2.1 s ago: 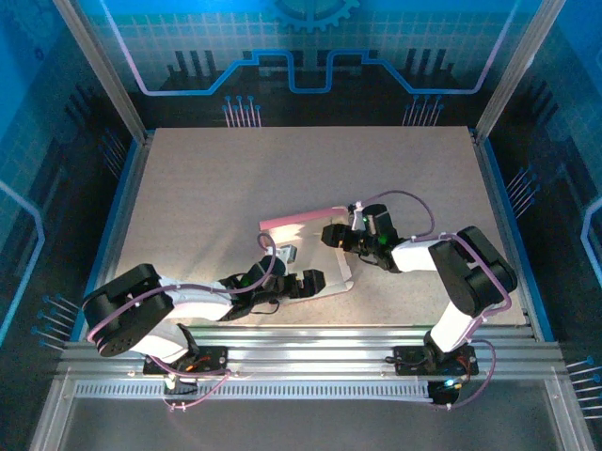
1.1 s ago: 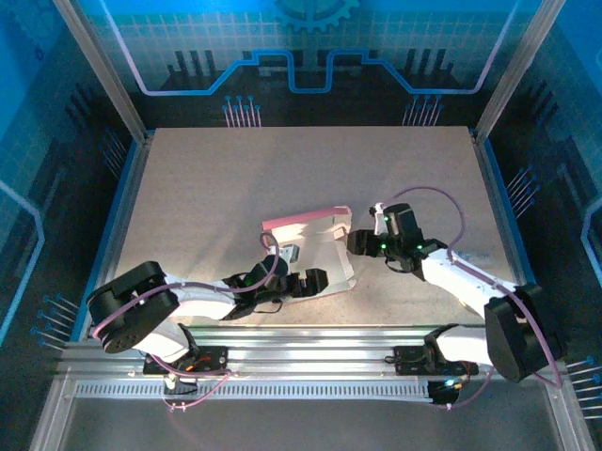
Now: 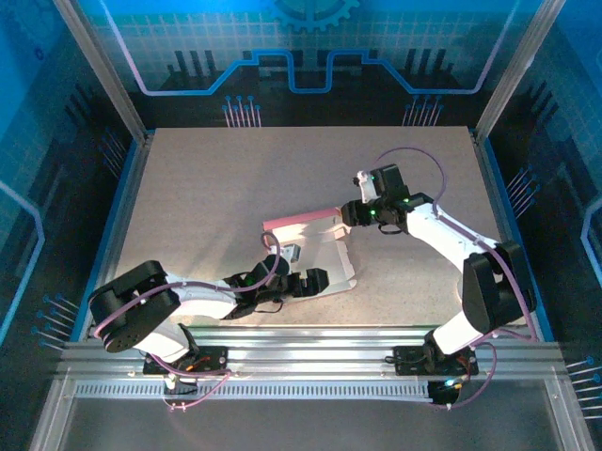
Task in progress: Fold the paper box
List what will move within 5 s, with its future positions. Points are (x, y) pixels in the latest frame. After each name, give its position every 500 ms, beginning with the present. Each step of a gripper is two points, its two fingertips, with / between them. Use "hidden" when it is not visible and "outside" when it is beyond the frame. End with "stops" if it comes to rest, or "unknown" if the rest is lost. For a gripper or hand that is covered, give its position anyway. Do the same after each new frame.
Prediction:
pink paper box: (309, 254) (310, 253) (310, 254) (311, 254) (311, 255) (311, 258) (308, 263) (304, 268) (300, 272) stops
robot's left gripper: (303, 281)/(327, 279) (306, 281)/(329, 279) (307, 280)/(331, 278) (308, 280)/(332, 278) (308, 281)/(332, 279) (302, 265)/(326, 262) (268, 232)/(292, 223) (281, 225)/(303, 218) (292, 222)/(312, 215) (294, 227)/(314, 220) (295, 227)/(315, 220)
robot's right gripper: (345, 214)/(360, 211) (344, 216)/(347, 215) (346, 220)/(346, 220) (342, 222)/(342, 222) (342, 226)/(342, 225) (340, 226)/(340, 225) (334, 226)/(334, 226) (325, 231)/(326, 231) (322, 234)/(323, 233) (320, 234)/(322, 232) (316, 235)/(327, 228)

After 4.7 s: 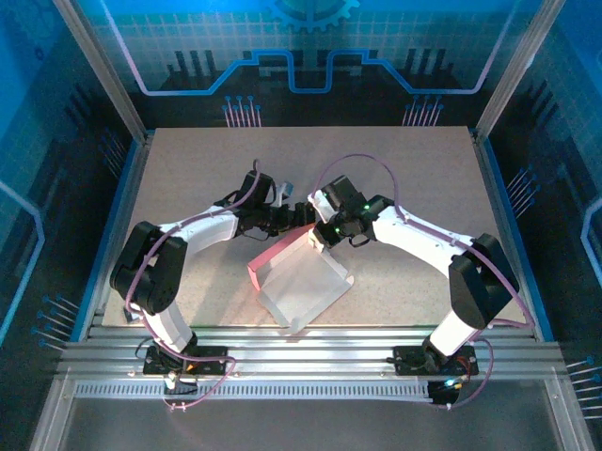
pink paper box: (298, 274) (298, 275) (298, 275) (295, 275) (293, 274) (292, 274) (292, 272) (292, 269) (292, 265) stops
robot's left gripper: (295, 227)/(315, 220) (295, 227)/(315, 220) (295, 227)/(315, 221) (296, 227)/(316, 221) (296, 227)/(316, 221) (296, 227)/(316, 222) (300, 230)/(319, 225) (304, 227)/(321, 222) (303, 226)/(319, 221) (301, 224)/(319, 218) (306, 212)/(327, 207)
robot's right gripper: (319, 234)/(323, 232) (316, 233)/(339, 219) (332, 234)/(342, 227) (329, 231)/(337, 226) (318, 236)/(327, 229) (314, 241)/(319, 236) (310, 237)/(315, 232) (313, 230)/(317, 226) (314, 225)/(316, 224) (314, 223)/(316, 222) (306, 234)/(320, 226)

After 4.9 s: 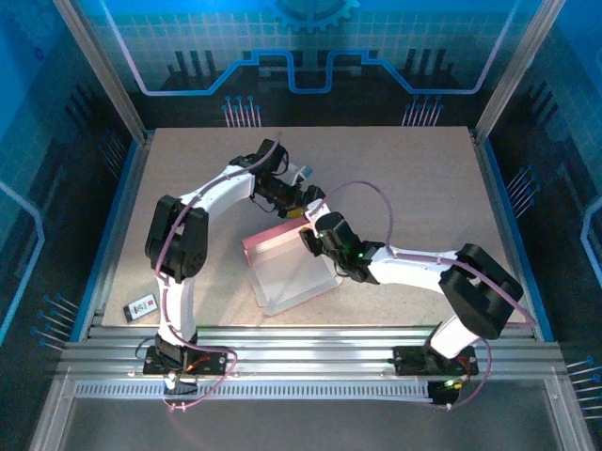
pink paper box: (290, 264) (290, 264) (291, 264) (291, 264) (291, 264) (291, 264) (301, 269) (310, 263) (313, 251) (312, 242) (310, 242)
robot's left gripper: (306, 215)/(326, 210) (296, 205)/(319, 208) (300, 212)/(322, 225) (304, 221)/(321, 235) (307, 221)/(318, 230) (306, 222)/(318, 232) (309, 225)/(316, 230) (313, 226)/(319, 230) (292, 208)/(299, 207) (278, 220)/(284, 215) (277, 224)/(282, 218)
robot's right gripper: (306, 229)/(318, 222) (328, 257)/(349, 245) (344, 275)/(367, 263) (347, 280)/(370, 270) (348, 281)/(371, 271) (349, 281)/(372, 271) (349, 281)/(373, 271) (352, 274)/(379, 269) (362, 262)/(392, 258) (355, 262)/(379, 258) (351, 256)/(358, 254)

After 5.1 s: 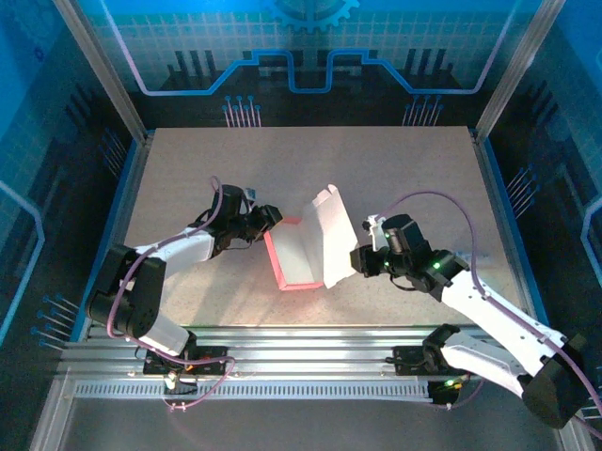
pink paper box: (310, 242) (309, 246) (308, 253) (306, 260) (306, 265) (310, 265) (313, 265) (317, 265) (320, 265) stops
robot's left gripper: (277, 224)/(282, 218) (273, 226)/(285, 216) (266, 200)/(281, 200) (274, 207)/(288, 214) (283, 210)/(297, 219) (288, 214)/(294, 219) (293, 219)/(296, 222) (288, 229)/(291, 231) stops
robot's right gripper: (352, 256)/(357, 254) (356, 253)/(356, 253) (355, 243)/(355, 243) (349, 247)/(349, 247) (347, 251)/(348, 251) (349, 251)/(349, 250) (349, 250)/(350, 249) (350, 250)/(365, 241) (358, 251)/(378, 243) (365, 255)/(377, 252) (368, 250)/(373, 249)

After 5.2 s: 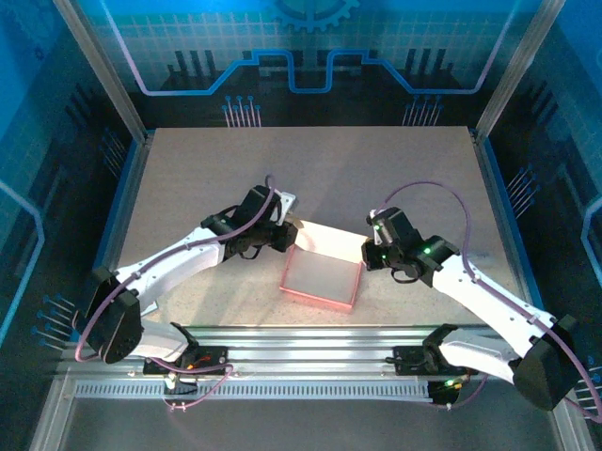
pink paper box: (324, 264) (327, 269) (327, 271) (327, 276) stops
robot's left gripper: (290, 232)/(294, 234) (290, 244)/(295, 245) (290, 248)/(294, 248) (290, 259)/(295, 259) (292, 269)/(296, 269) (288, 278)/(292, 278) (284, 286)/(291, 286) (278, 296)/(289, 298) (266, 282)/(281, 285) (273, 273)/(291, 272) (286, 273)/(304, 271)
robot's right gripper: (367, 251)/(371, 250) (367, 248)/(369, 248) (366, 250)/(367, 250) (365, 257)/(367, 257) (366, 263)/(367, 263) (364, 272)/(366, 272) (368, 287)/(371, 287) (371, 291)/(380, 290) (380, 274)/(393, 273) (362, 267)/(378, 267) (356, 272)/(373, 273)

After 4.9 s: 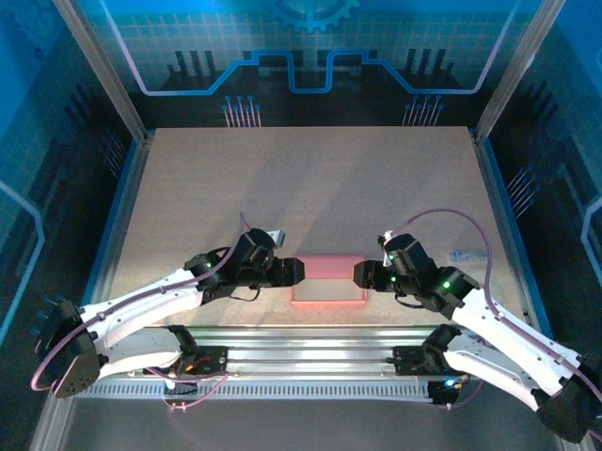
robot's left gripper: (285, 272)/(302, 271) (291, 274)/(308, 272) (292, 279)/(307, 276) (291, 286)/(303, 283) (293, 289)/(303, 287) (292, 294)/(302, 292) (289, 296)/(303, 293) (285, 294)/(301, 293) (283, 289)/(299, 289) (299, 283)/(316, 282) (298, 286)/(322, 283)
robot's right gripper: (356, 272)/(372, 273) (356, 272)/(371, 273) (358, 274)/(369, 275) (360, 281)/(369, 282) (362, 285)/(369, 286) (362, 287)/(368, 287) (363, 288)/(368, 289) (362, 284)/(367, 284) (358, 281)/(366, 281) (344, 282)/(355, 281) (338, 281)/(359, 280)

